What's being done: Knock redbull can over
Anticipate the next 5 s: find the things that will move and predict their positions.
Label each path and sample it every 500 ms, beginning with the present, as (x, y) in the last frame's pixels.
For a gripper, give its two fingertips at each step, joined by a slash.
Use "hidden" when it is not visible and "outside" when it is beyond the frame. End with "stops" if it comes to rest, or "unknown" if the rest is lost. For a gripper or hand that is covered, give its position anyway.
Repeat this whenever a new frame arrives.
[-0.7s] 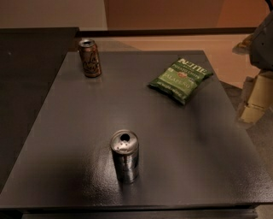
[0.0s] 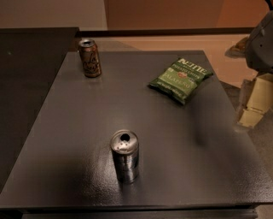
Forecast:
silver and blue Red Bull can: (125, 157) (125, 157) (125, 157) (125, 157) (125, 157) (125, 157) (126, 156) (126, 148) (127, 124) (130, 104) (137, 100)
robot gripper: (239, 130)/(226, 54) (217, 150)/(199, 71) (194, 170)/(173, 88) (172, 186)/(149, 101) (156, 197)/(135, 108) (140, 202)/(123, 118) (125, 185)/(116, 130) (116, 161)/(113, 129) (117, 137)/(115, 106) (119, 118)/(118, 88) (129, 116)/(125, 87)

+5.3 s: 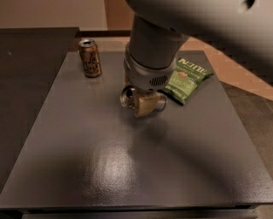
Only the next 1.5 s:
silver and blue Red Bull can: (143, 99) (148, 105) (155, 120) (163, 139)
robot gripper: (136, 117)/(131, 89) (143, 123)/(138, 96) (151, 135)/(141, 109) (159, 150)/(142, 123)

